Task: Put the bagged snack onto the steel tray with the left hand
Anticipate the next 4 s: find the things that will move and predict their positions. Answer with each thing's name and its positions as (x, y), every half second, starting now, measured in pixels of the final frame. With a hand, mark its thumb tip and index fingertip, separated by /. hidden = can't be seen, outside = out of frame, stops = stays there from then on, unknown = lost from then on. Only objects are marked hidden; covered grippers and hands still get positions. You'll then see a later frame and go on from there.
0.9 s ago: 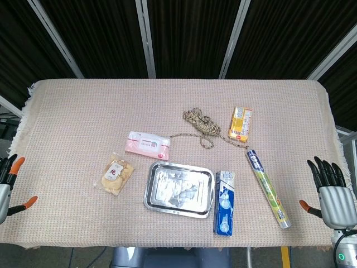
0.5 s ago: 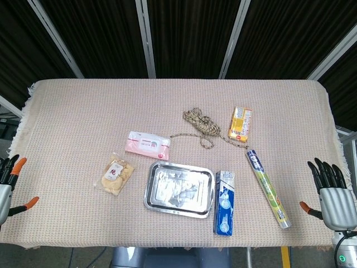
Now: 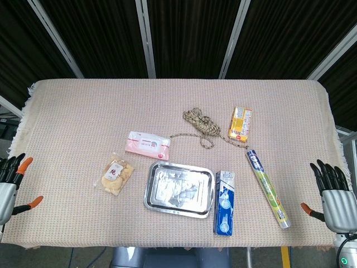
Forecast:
clear bag of snacks: (115, 175) (115, 175) (115, 175) (115, 175) (117, 176) (122, 176) (153, 181) (173, 187) (175, 191)
left robot hand: (42, 197)/(32, 158) (64, 195)/(62, 157) (90, 193)/(98, 158) (108, 192)/(119, 160) (117, 190)/(126, 164) (124, 186)/(132, 165) (153, 191)/(164, 172) (168, 192)/(181, 165) (165, 188)/(178, 150)

